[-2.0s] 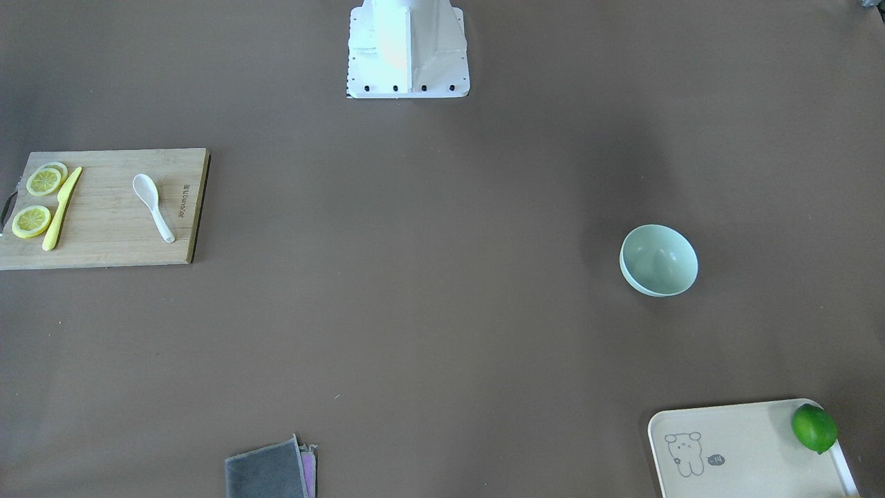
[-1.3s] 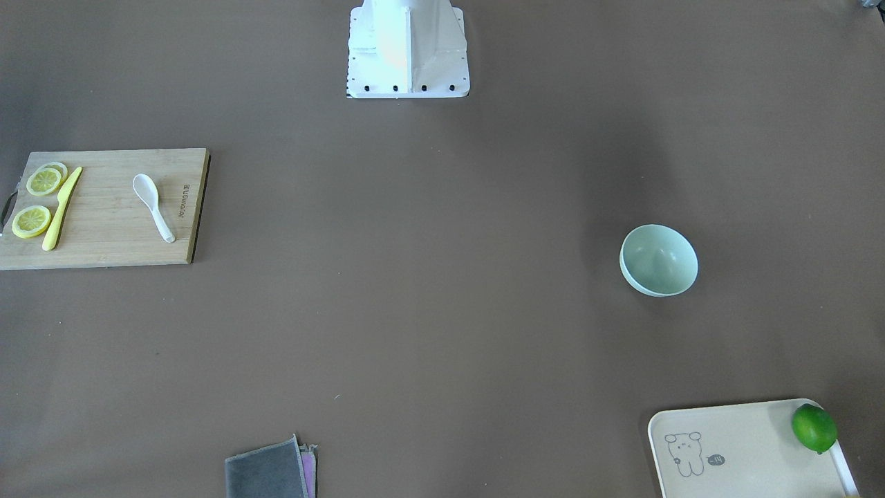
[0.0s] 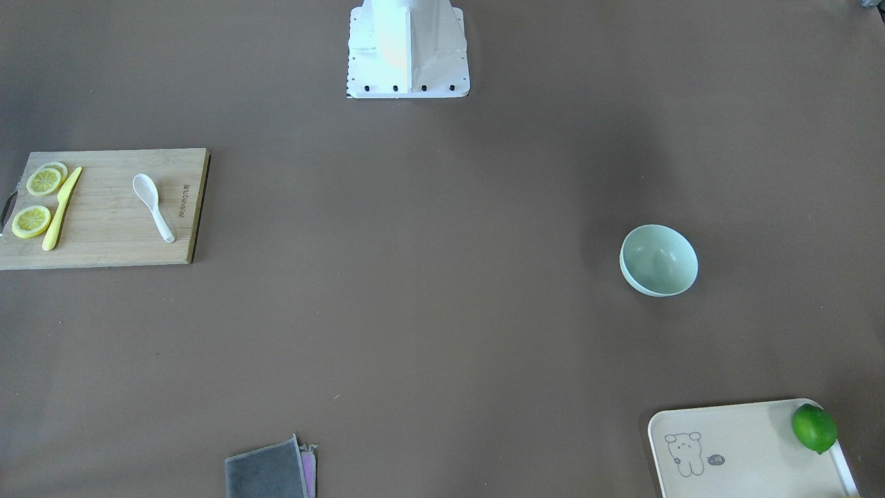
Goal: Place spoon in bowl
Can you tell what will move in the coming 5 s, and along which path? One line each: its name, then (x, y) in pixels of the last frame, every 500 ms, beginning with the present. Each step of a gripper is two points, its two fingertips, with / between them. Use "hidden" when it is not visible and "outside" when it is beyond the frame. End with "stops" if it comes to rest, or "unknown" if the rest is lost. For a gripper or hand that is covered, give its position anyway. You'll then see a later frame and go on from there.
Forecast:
pale green bowl: (658, 260) (658, 260) (658, 260) (658, 260) (658, 260) (658, 260) (658, 260) (658, 260) (658, 260) (643, 256) (575, 237)
robot's left gripper: outside outside outside outside outside (881, 223)/(831, 206) (792, 243)/(742, 225) (728, 258)/(684, 242) (708, 266)/(669, 252) (694, 266)/(673, 259) (666, 260)/(664, 259)
robot's right gripper: outside outside outside outside outside outside outside outside outside outside (17, 183)/outside

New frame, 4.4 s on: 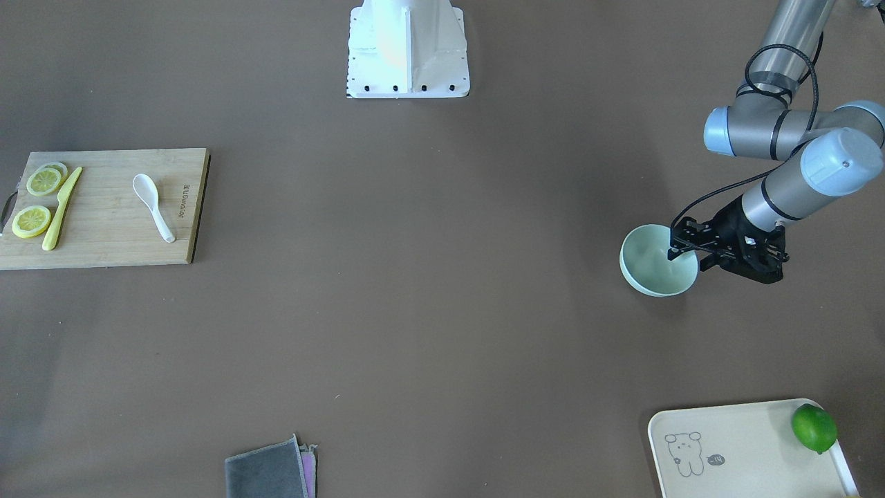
pale green bowl: (658, 260) (589, 241) (521, 222) (452, 203) (415, 180) (405, 172) stops
white spoon: (152, 205) (152, 205) (152, 205) (152, 205) (152, 205) (152, 205) (152, 205) (156, 206) (162, 206) (231, 197) (317, 185)
robot's left gripper: (700, 267)/(671, 257) (674, 261)/(672, 261) (598, 243)/(596, 242) (490, 214)/(489, 213) (444, 185)/(442, 185) (440, 182)/(438, 181) (438, 178)/(436, 178) (439, 178)/(436, 178) (474, 177)/(437, 170) (560, 185)/(512, 172) (635, 206)/(584, 190)
robot's right gripper: outside (9, 181)/outside (74, 195)/(23, 210) (137, 197)/(89, 212) (166, 197)/(122, 213) (180, 203)/(143, 217) (180, 206)/(148, 218) (173, 210)/(155, 217) (170, 213)/(163, 216) (213, 219)/(206, 222) (336, 198)/(329, 200)

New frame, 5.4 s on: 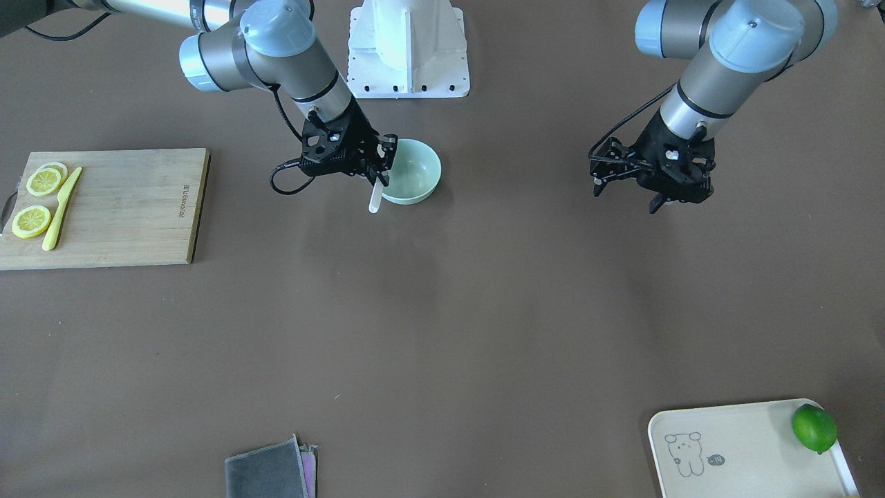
robot's left gripper: (649, 209)/(598, 194) (651, 210)/(599, 194) (672, 216)/(619, 200) (771, 232)/(717, 213) (882, 231)/(826, 216) outside outside outside outside outside outside
robot's right gripper: (387, 185)/(379, 186) (403, 187)/(387, 189) (359, 192)/(316, 194) (206, 212)/(156, 218) (27, 223)/outside outside outside outside outside outside outside

